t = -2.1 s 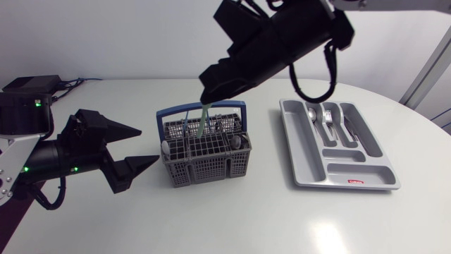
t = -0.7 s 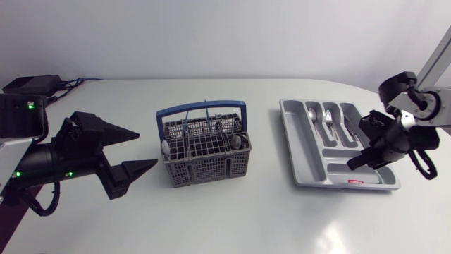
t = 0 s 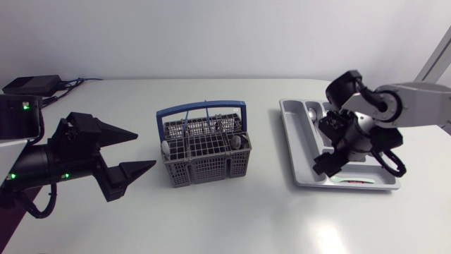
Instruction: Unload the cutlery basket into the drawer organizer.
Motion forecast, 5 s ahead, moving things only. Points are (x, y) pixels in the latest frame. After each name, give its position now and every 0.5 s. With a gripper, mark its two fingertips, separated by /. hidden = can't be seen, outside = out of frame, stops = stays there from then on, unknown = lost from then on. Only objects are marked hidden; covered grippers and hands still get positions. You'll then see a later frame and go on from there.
white plastic spoon: (168, 155) (168, 155) (168, 155) (168, 155) hidden hidden (187, 132) (253, 106) (290, 122) (321, 149) (352, 176)
robot's left gripper: (140, 141)/(157, 170) (141, 149)/(158, 177) (142, 148)/(159, 173) (144, 148)/(161, 173) (143, 149)/(160, 173) (143, 149)/(160, 173) (145, 149)/(162, 174) (145, 151)/(161, 176) (150, 152)/(166, 179) stops
robot's right gripper: (325, 170)/(347, 156) (228, 144)/(250, 125) (174, 154)/(195, 137) (159, 148)/(173, 139) (162, 148)/(166, 146) (162, 148)/(162, 148) (142, 123)/(142, 123) (231, 83)/(231, 83) (360, 126)/(360, 126) (378, 159)/(378, 159) (351, 167)/(351, 167)

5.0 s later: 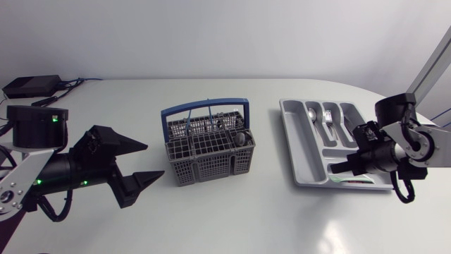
robot's left gripper: (149, 152)/(165, 180) (148, 149)/(164, 177) (163, 139)/(179, 171) (187, 139)/(204, 170) (194, 137)/(210, 166) stops
robot's right gripper: (351, 167)/(351, 167) (336, 171)/(350, 168) (292, 141)/(309, 130) (243, 138)/(256, 132) (235, 144)/(246, 139) (233, 142)/(244, 137) (234, 142)/(245, 136) (234, 139)/(245, 134) (232, 145)/(239, 141) (235, 144)/(236, 143) (231, 130)/(232, 130)

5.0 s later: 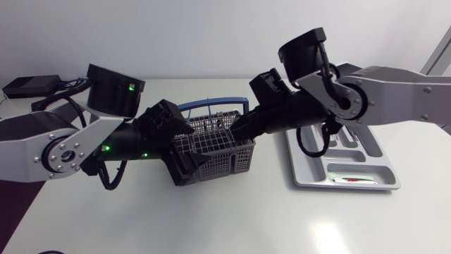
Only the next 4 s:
grey plastic spoon: hidden (249, 119) (347, 136) (361, 174) hidden hidden hidden hidden hidden
robot's left gripper: (194, 136)/(210, 166) (193, 136)/(210, 165) (196, 138)/(212, 169) (197, 140)/(214, 171) (197, 138)/(214, 169) (218, 120)/(231, 158) (242, 131)/(240, 170) (248, 124)/(238, 153) (246, 135)/(241, 147)
robot's right gripper: (231, 130)/(232, 130) (244, 115)/(245, 115) (344, 129)/(345, 129) (359, 161)/(360, 161) (340, 175)/(345, 173) (333, 174)/(354, 164) (326, 169)/(352, 155) (319, 166)/(344, 150) (316, 166)/(341, 149)

